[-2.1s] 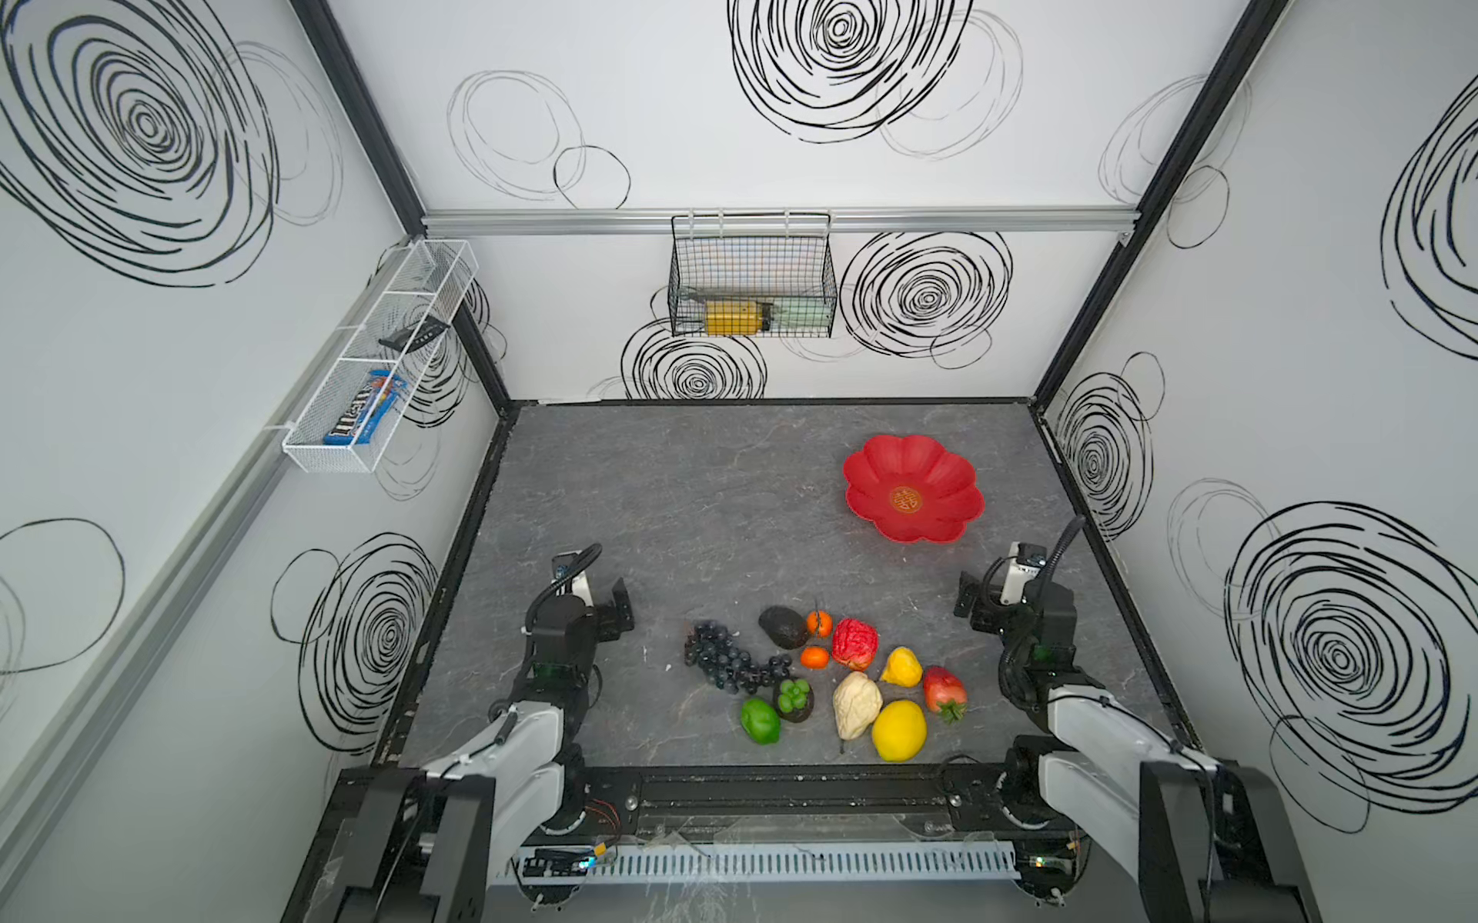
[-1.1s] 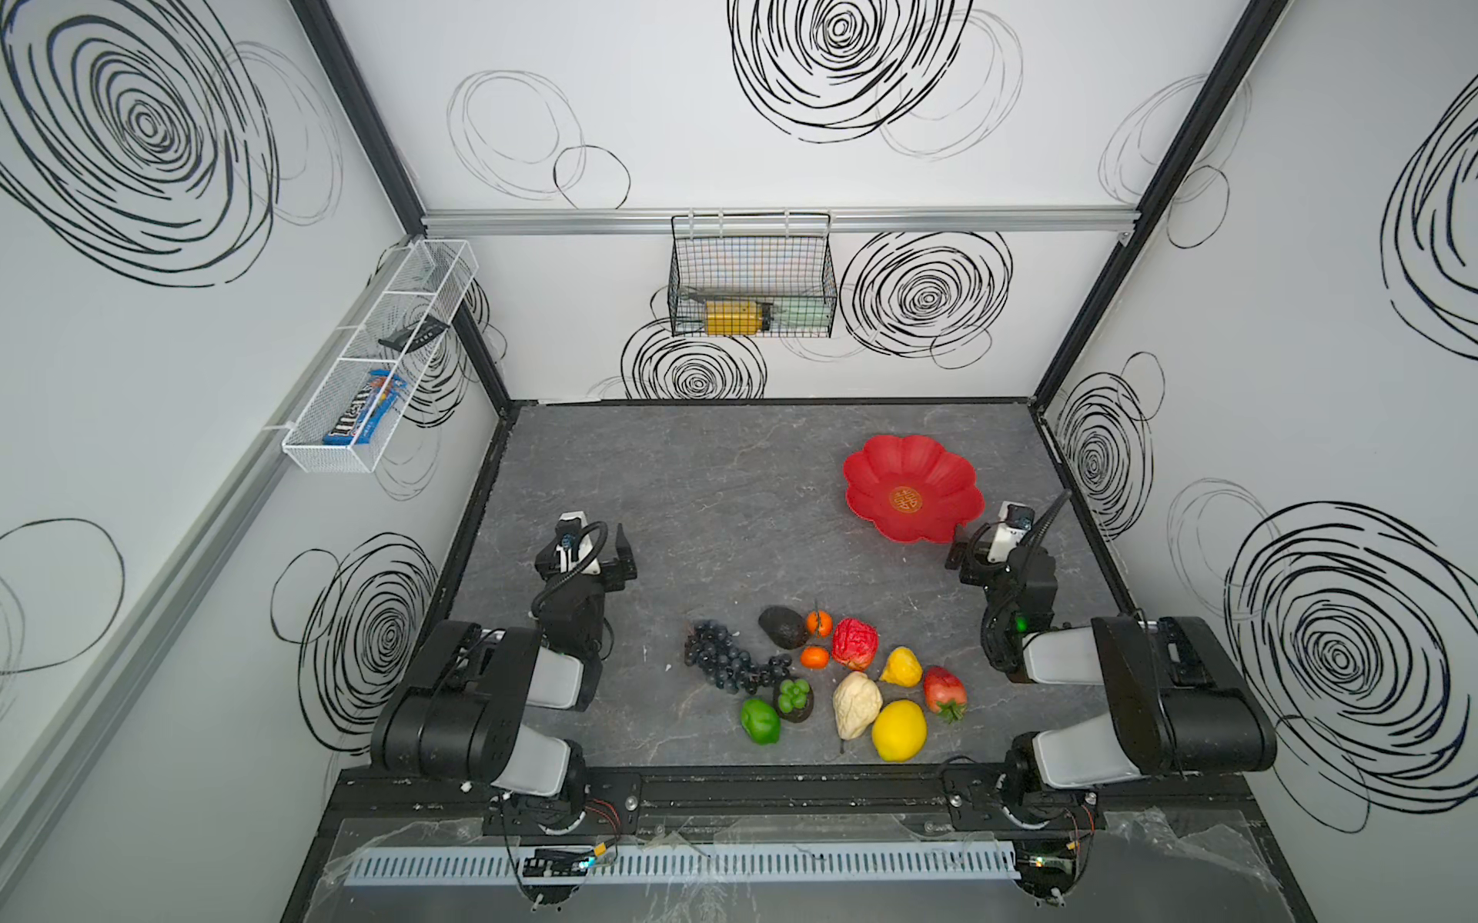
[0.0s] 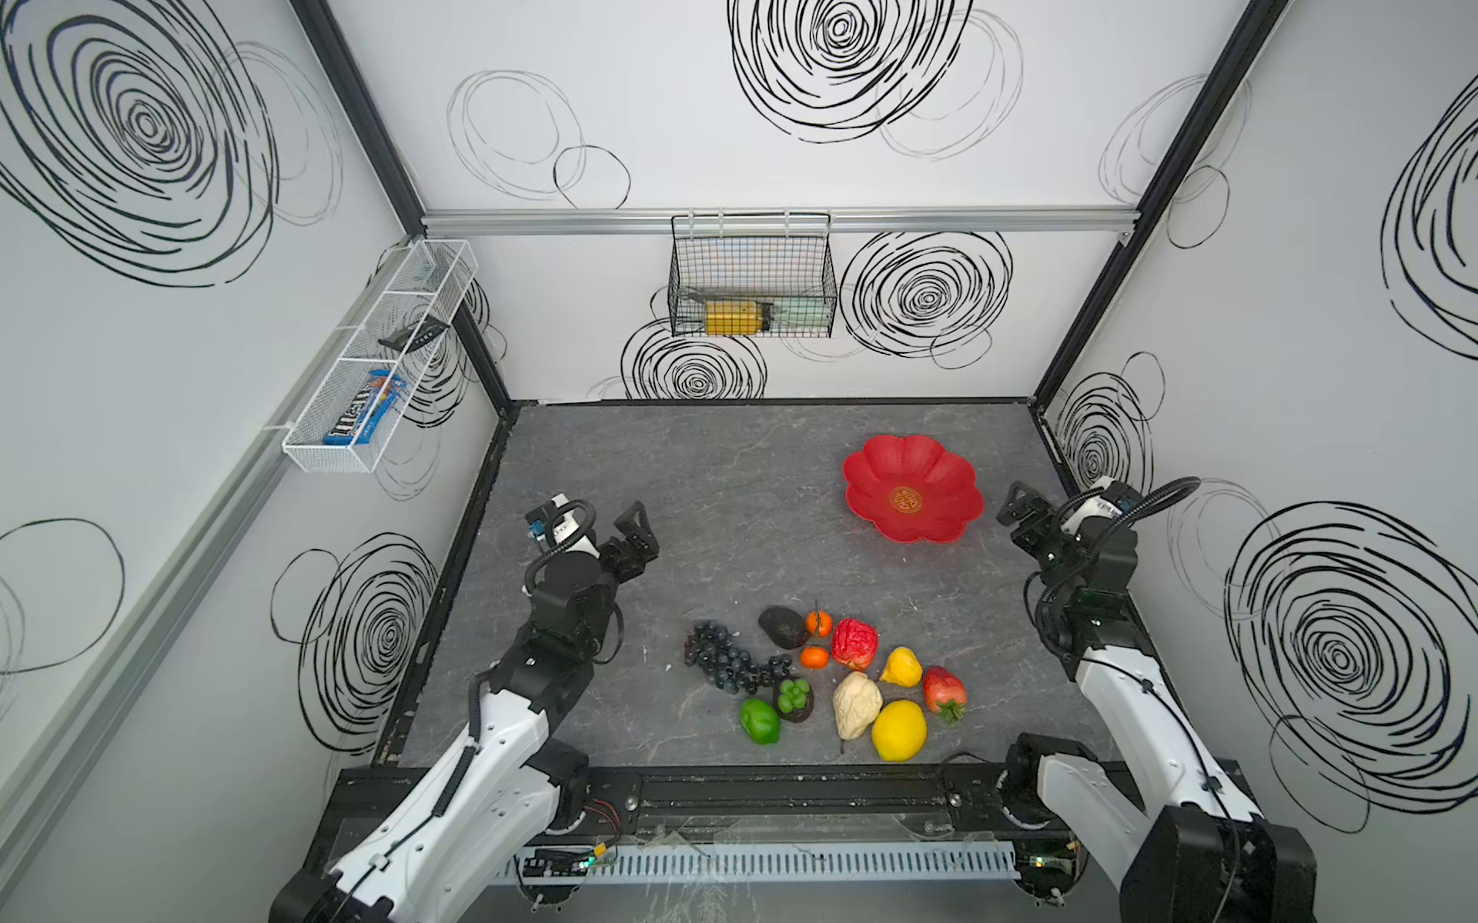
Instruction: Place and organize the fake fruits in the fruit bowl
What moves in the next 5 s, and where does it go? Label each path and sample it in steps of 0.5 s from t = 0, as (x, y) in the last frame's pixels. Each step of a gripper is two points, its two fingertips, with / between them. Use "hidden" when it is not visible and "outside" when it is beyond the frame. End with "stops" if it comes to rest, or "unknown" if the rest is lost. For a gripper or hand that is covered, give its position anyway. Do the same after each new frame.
red flower-shaped bowl: (912, 487) (912, 487) (912, 487) (910, 487) (875, 489) (835, 513) (794, 538) stops
left gripper: (573, 503)/(640, 501) (596, 542)/(654, 540) (612, 556)/(670, 556) (612, 556)/(670, 554) (614, 556)/(672, 556) (615, 556)/(673, 557) (617, 556)/(674, 558) (631, 562)/(687, 565) (679, 591)/(725, 595) stops
right gripper: (1016, 482)/(1016, 533) (977, 505)/(993, 540) (954, 510)/(975, 531) (942, 519)/(954, 528) (917, 521)/(928, 531) (882, 534)/(894, 542) (847, 547)/(859, 554) (853, 543)/(876, 532) (854, 591)/(878, 584) (846, 604)/(868, 609) (839, 617)/(858, 634)

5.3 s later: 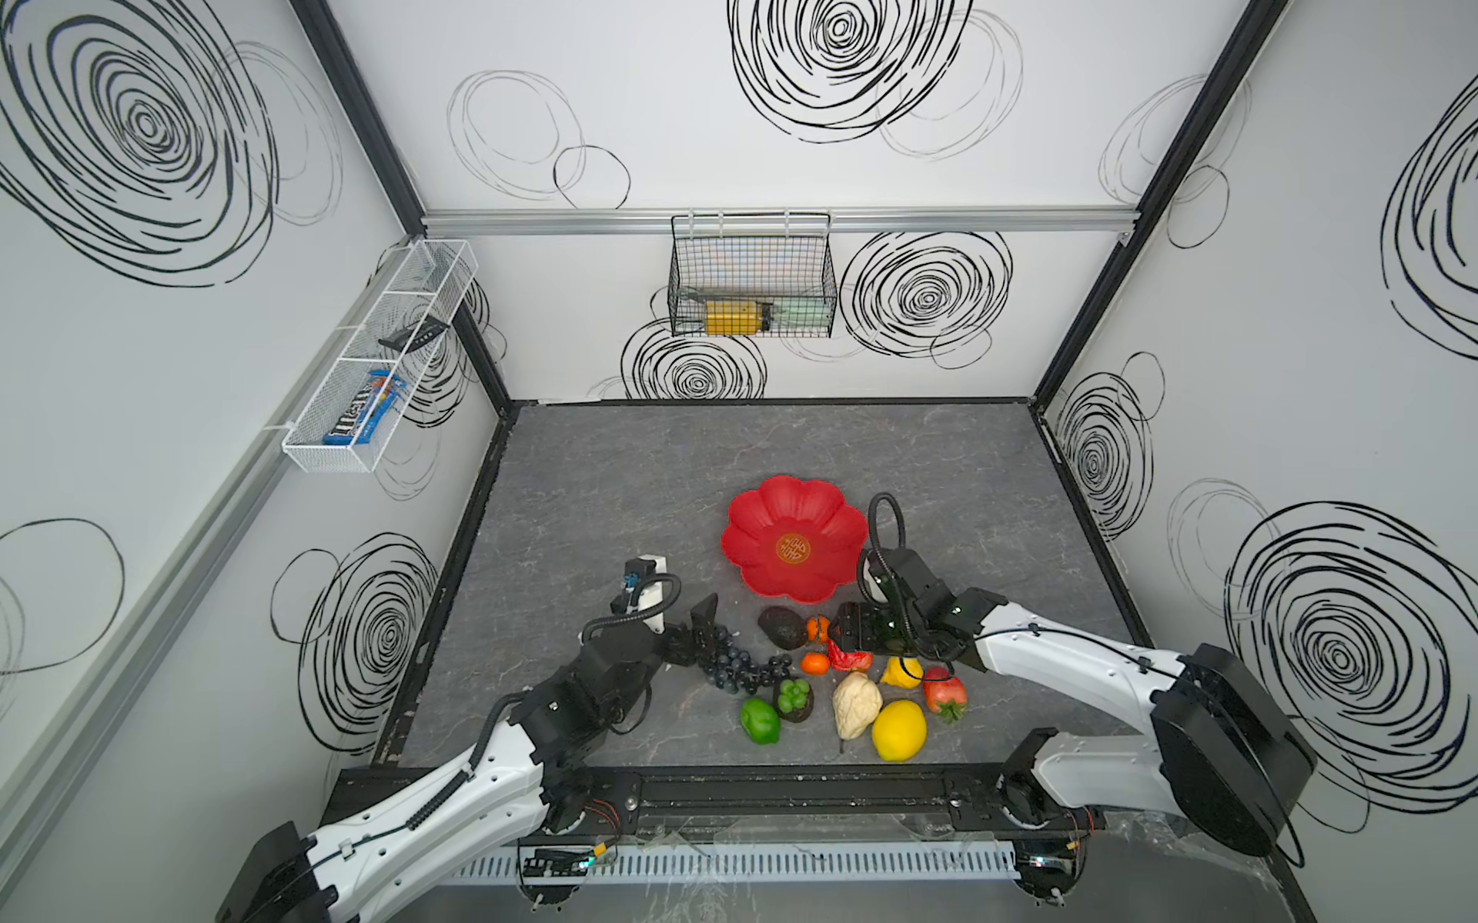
red apple: (852, 646) (851, 632) (851, 618) (845, 601) (820, 577) (808, 575) (806, 575) (804, 576) (801, 577) (797, 577) (789, 561)
left gripper: (670, 588)/(716, 595) (681, 593)/(728, 600) (693, 597)/(741, 605) (713, 600)/(761, 612) (761, 600)/(805, 622) (756, 586)/(799, 602) (760, 584)/(801, 600) (761, 584)/(801, 600) (762, 584)/(801, 600) (764, 575)/(797, 595) (770, 551)/(791, 582)
right gripper: (834, 625)/(852, 648) (834, 612)/(855, 636) (834, 599)/(857, 624) (830, 582)/(855, 608) (811, 553)/(837, 583) (801, 549)/(826, 579) (799, 552)/(824, 579) (797, 553)/(822, 580) (794, 554)/(820, 581) (790, 551)/(820, 586) (846, 546)/(870, 582)

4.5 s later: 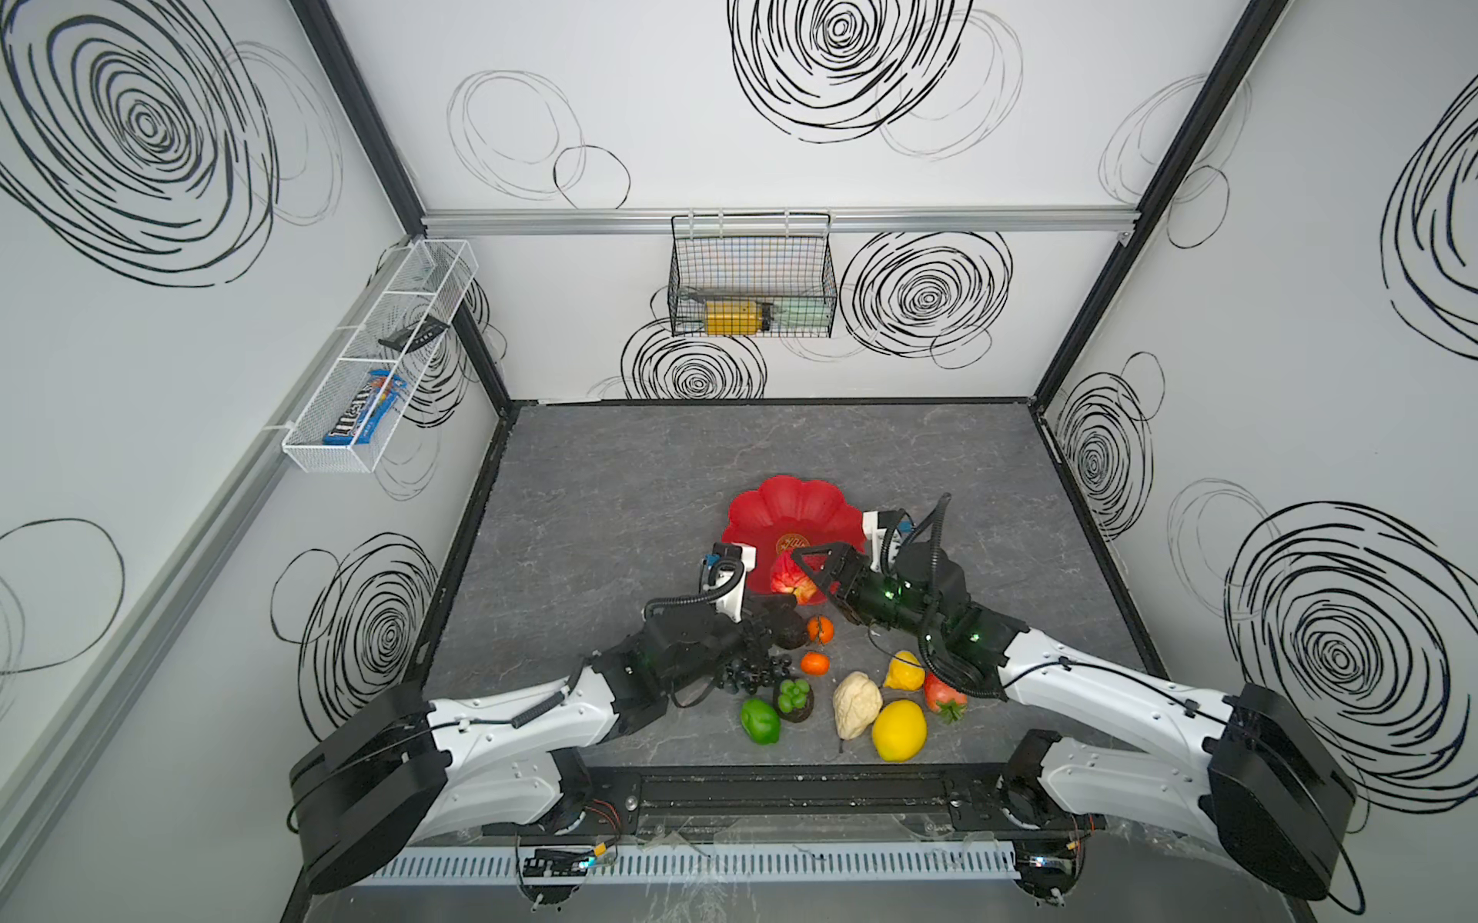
red apple: (797, 577) (789, 561) (787, 551) (793, 544) (791, 541) (791, 538) stops
left gripper: (764, 575)/(797, 595) (770, 551)/(791, 582) (782, 535)/(792, 569) (794, 522)/(796, 557) (795, 516)/(793, 550) (797, 509)/(794, 545) (800, 501)/(797, 538) (800, 498)/(795, 537) (764, 533)/(772, 565) (692, 576)/(727, 591) (673, 582)/(714, 592)
right gripper: (790, 551)/(820, 586) (846, 546)/(870, 582) (874, 576)/(895, 614) (878, 591)/(899, 630) (876, 595)/(897, 634) (874, 596)/(895, 636) (873, 598)/(894, 637) (874, 599)/(894, 638) (865, 607)/(885, 644) (856, 650)/(873, 687) (878, 684)/(880, 721)

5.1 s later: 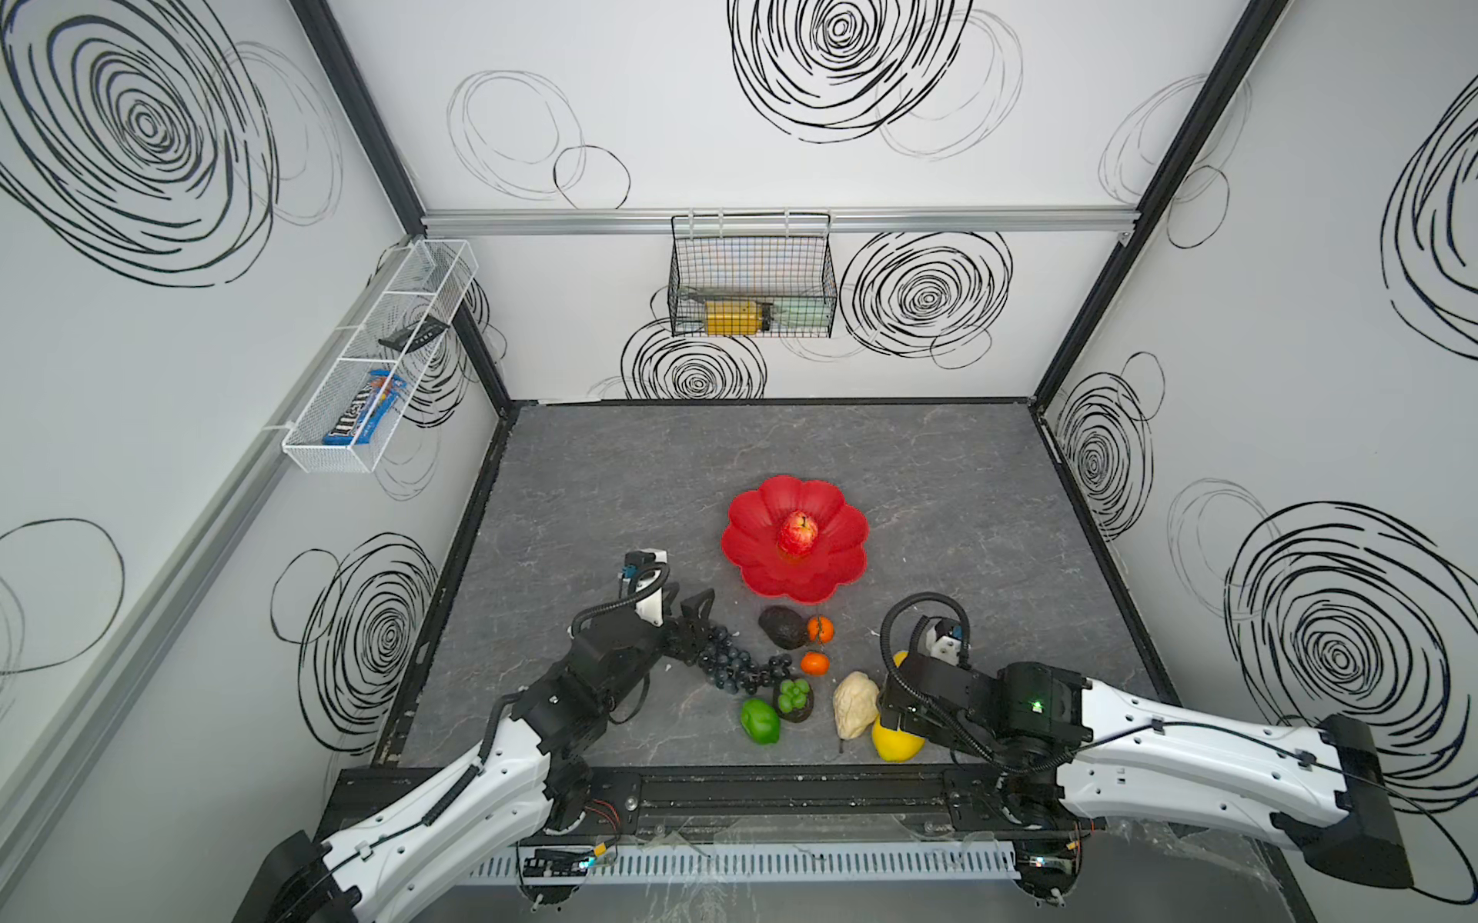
large yellow lemon: (898, 729) (898, 729) (898, 729) (898, 731) (901, 731) (889, 669) (847, 595) (801, 607) (797, 606) (793, 609) (786, 594)
left gripper: (672, 581)/(714, 591) (672, 581)/(714, 588) (672, 581)/(714, 588) (672, 581)/(714, 588) (672, 581)/(714, 588) (679, 584)/(723, 593) (727, 572)/(764, 581) (779, 580)/(794, 598) (793, 587)/(806, 611) (796, 591)/(804, 622) (789, 575)/(798, 605)
right gripper: (884, 690)/(882, 727) (886, 700)/(886, 741) (882, 704)/(880, 743) (884, 704)/(880, 743) (887, 704)/(884, 743) (859, 662)/(875, 701) (824, 607)/(864, 607) (781, 628)/(820, 605) (779, 629)/(817, 605) (775, 633)/(813, 602) (790, 625)/(833, 595)

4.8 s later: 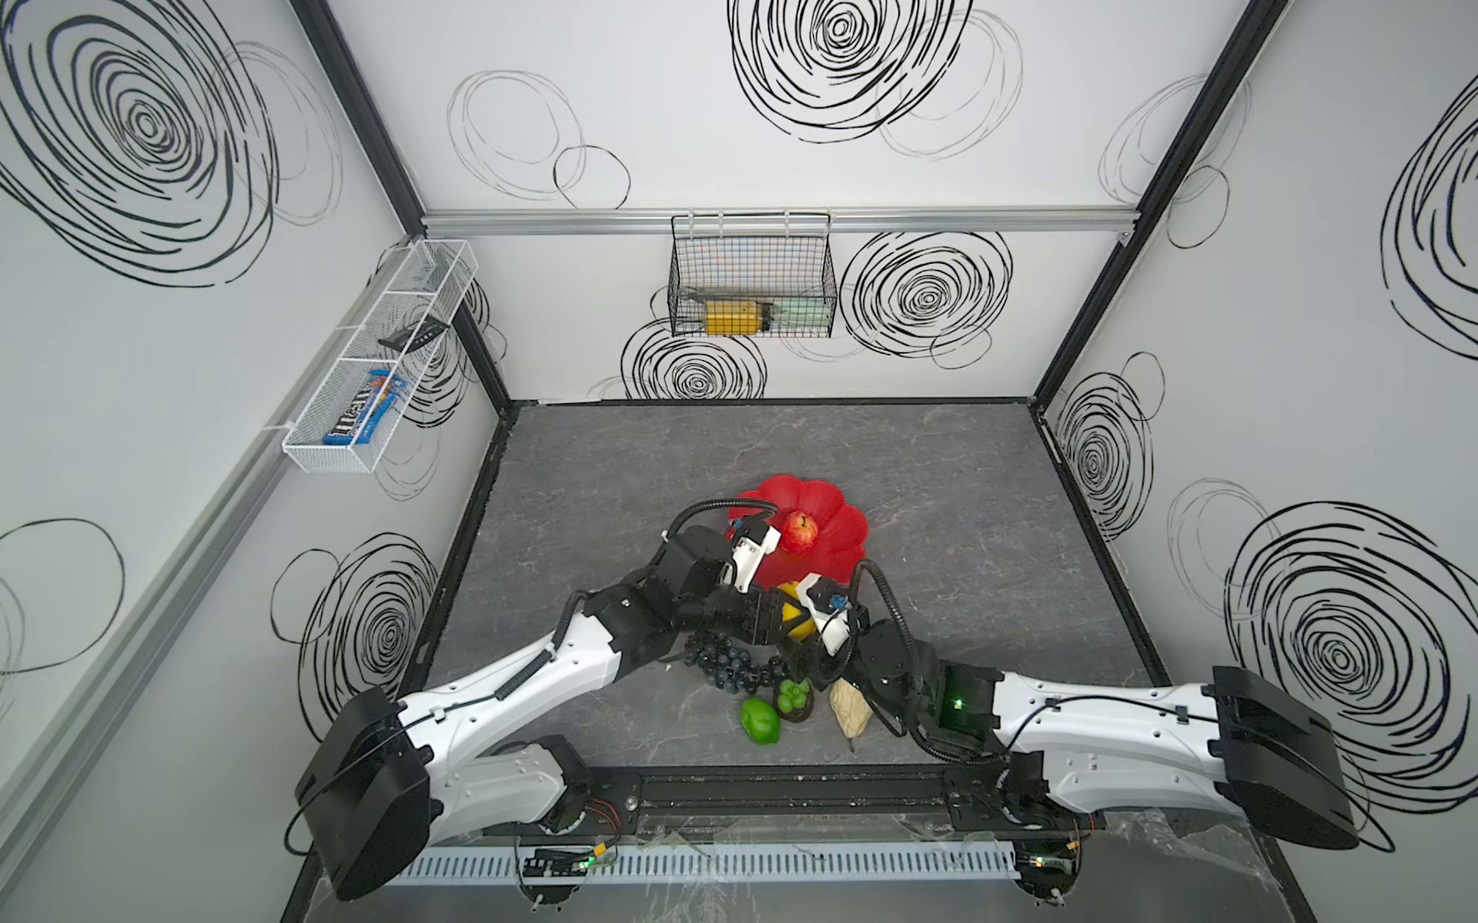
large yellow lemon: (792, 609) (777, 571) (761, 534) (760, 528) stops
left gripper: (794, 591)/(804, 621) (781, 551)/(791, 582) (768, 513)/(778, 545) (765, 504)/(776, 534) (764, 501)/(778, 529) (763, 501)/(776, 530) (762, 499)/(777, 529) (757, 491)/(778, 525) (753, 483)/(777, 519) (748, 480)/(773, 513) (708, 519)/(744, 539)
right gripper: (774, 635)/(813, 598) (815, 612)/(863, 592) (854, 592)/(910, 587) (851, 595)/(908, 591) (850, 595)/(908, 591) (852, 595)/(908, 591) (852, 595)/(908, 591) (852, 595)/(908, 591) (852, 595)/(908, 591) (852, 595)/(908, 591) (845, 627)/(881, 640)

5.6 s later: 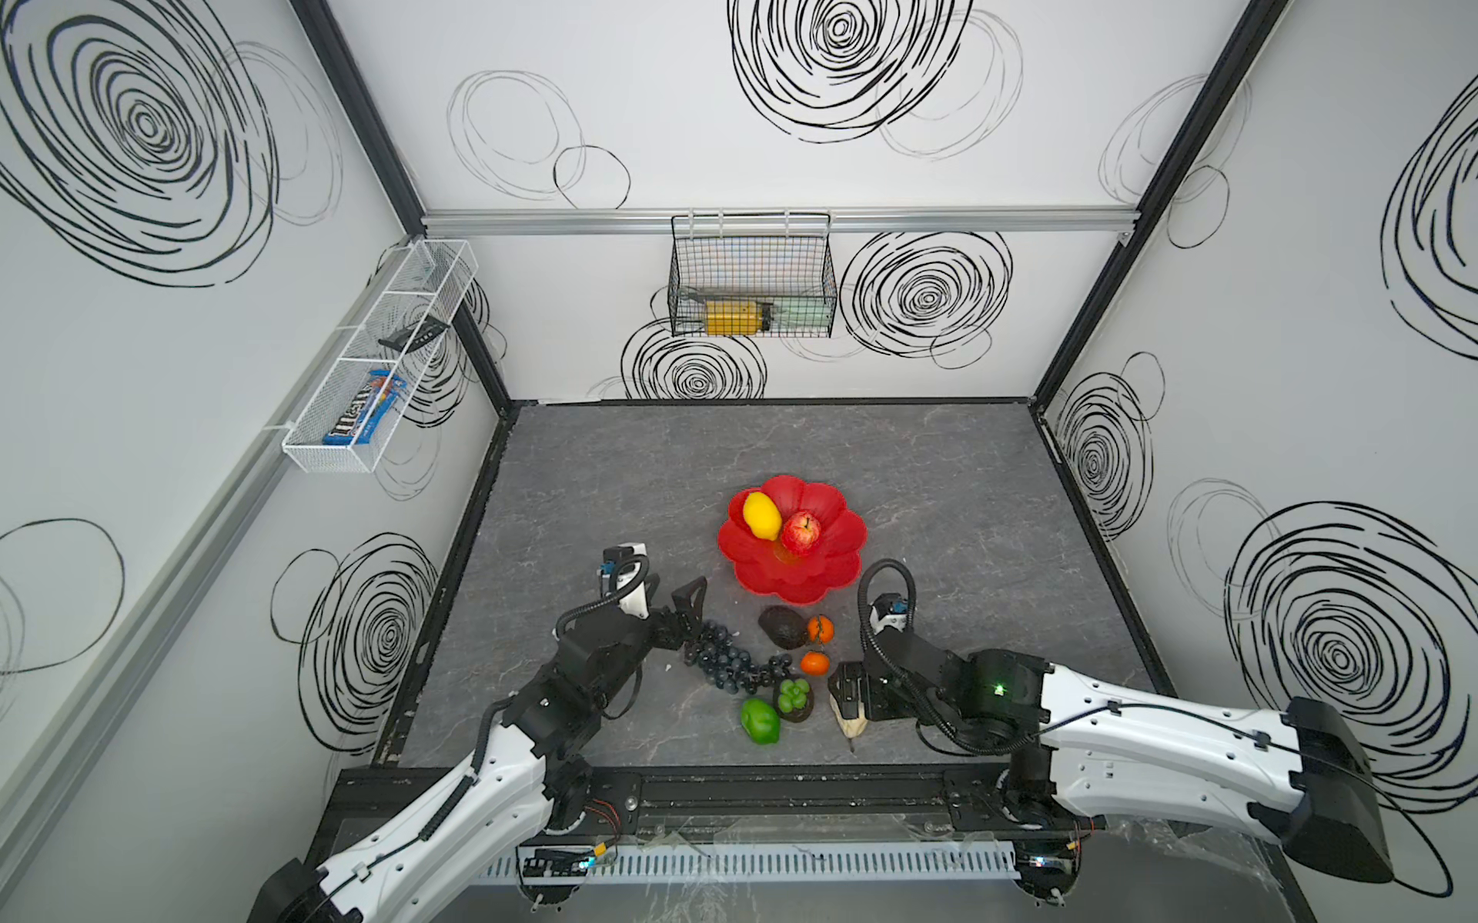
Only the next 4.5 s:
beige pear: (854, 701) (854, 701) (851, 703) (851, 681) (852, 649) (854, 618) (839, 609) (825, 608) stops
left gripper: (654, 575)/(704, 577) (650, 569)/(702, 573) (649, 568)/(702, 572) (673, 581)/(724, 589) (706, 598)/(753, 612) (739, 616)/(782, 635) (775, 621)/(818, 641) (797, 616)/(841, 638) (796, 607)/(839, 630) (793, 599)/(835, 622)
right gripper: (834, 671)/(843, 711) (829, 678)/(845, 715) (827, 682)/(849, 714) (831, 660)/(855, 691) (837, 628)/(863, 661) (844, 597)/(871, 631) (835, 587)/(863, 622) (826, 585)/(852, 620) stops

